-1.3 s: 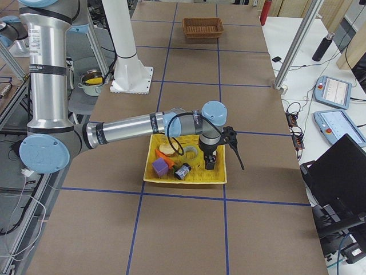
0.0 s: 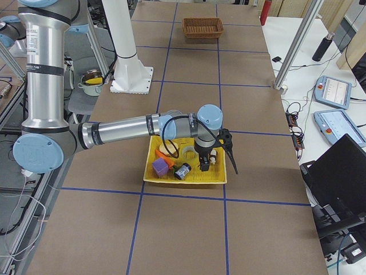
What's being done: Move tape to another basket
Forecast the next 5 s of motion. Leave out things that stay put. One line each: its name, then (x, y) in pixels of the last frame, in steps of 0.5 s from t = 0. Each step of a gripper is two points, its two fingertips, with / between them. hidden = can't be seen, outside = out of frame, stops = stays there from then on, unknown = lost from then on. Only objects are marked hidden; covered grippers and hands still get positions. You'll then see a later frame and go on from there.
yellow tape roll: (190, 152) (190, 152) (190, 152) (190, 152) (190, 152) (190, 152) (190, 152) (193, 147) (197, 137) (197, 115) (197, 93)
robot's right gripper: (198, 150)/(202, 168) (202, 148)/(207, 166) (201, 144)/(207, 161) (200, 143)/(208, 158) (197, 149)/(206, 163) (191, 152)/(200, 165) (190, 157)/(197, 166) (191, 159)/(194, 162) (199, 144)/(201, 148) (197, 120)/(198, 123) (192, 97)/(192, 101)

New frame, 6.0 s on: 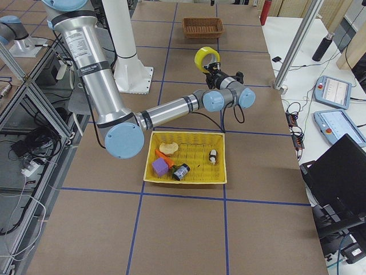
yellow tape roll: (207, 60) (206, 54) (206, 49) (211, 44) (212, 41) (213, 38) (211, 37) (208, 36) (206, 35) (204, 33) (203, 32)
robot's left gripper: (211, 5)/(212, 4) (214, 13)/(214, 12) (213, 22)/(214, 20) (212, 26)/(215, 22) (211, 31)/(216, 24) (210, 29)/(216, 18) (205, 31)/(212, 19) (204, 30)/(210, 18) (203, 29)/(209, 17) (204, 29)/(208, 20) (204, 26)/(206, 23)
robot's right gripper: (205, 66)/(205, 70) (208, 61)/(207, 65) (203, 55)/(202, 59) (208, 50)/(206, 54) (209, 46)/(208, 49) (209, 43)/(208, 46) (209, 42)/(208, 45) (205, 41)/(204, 44) (202, 39)/(201, 42) stops

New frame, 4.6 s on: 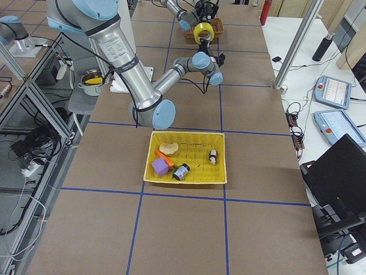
yellow tape roll: (204, 33) (203, 32) (203, 31) (205, 29) (210, 25) (214, 18) (213, 16) (211, 14) (205, 17) (203, 19) (201, 21)
robot's left gripper: (204, 29)/(208, 20) (204, 26)/(206, 23) (204, 25)/(205, 22) (205, 24)/(206, 21) (211, 21)/(212, 18) (215, 15)/(216, 13) (215, 15)/(215, 13) (210, 15)/(211, 14) (204, 17)/(204, 17) (203, 19)/(203, 19) (202, 21)/(202, 22)
robot's right gripper: (200, 38)/(199, 41) (202, 37)/(199, 43) (203, 37)/(197, 49) (207, 43)/(203, 57) (213, 49)/(209, 63) (214, 55)/(208, 69) (214, 66)/(209, 81) (212, 75)/(208, 91) (211, 85)/(210, 102) (213, 99)/(214, 116) (213, 111)/(216, 127)

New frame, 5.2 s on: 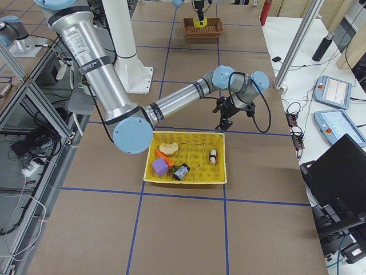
robot's left gripper: (201, 23)/(201, 23) (199, 26)/(199, 27) (200, 28)/(200, 30) (200, 28)/(201, 31) (201, 23)/(201, 28) (203, 17)/(203, 22) (205, 8)/(202, 15) (210, 2)/(207, 7) outside/(208, 4) stops
robot's right gripper: (213, 112)/(216, 128) (214, 115)/(216, 131) (215, 117)/(217, 133) (215, 117)/(218, 132) (209, 119)/(212, 134) (200, 122)/(204, 138) (196, 135)/(201, 151) (192, 148)/(197, 165) stops

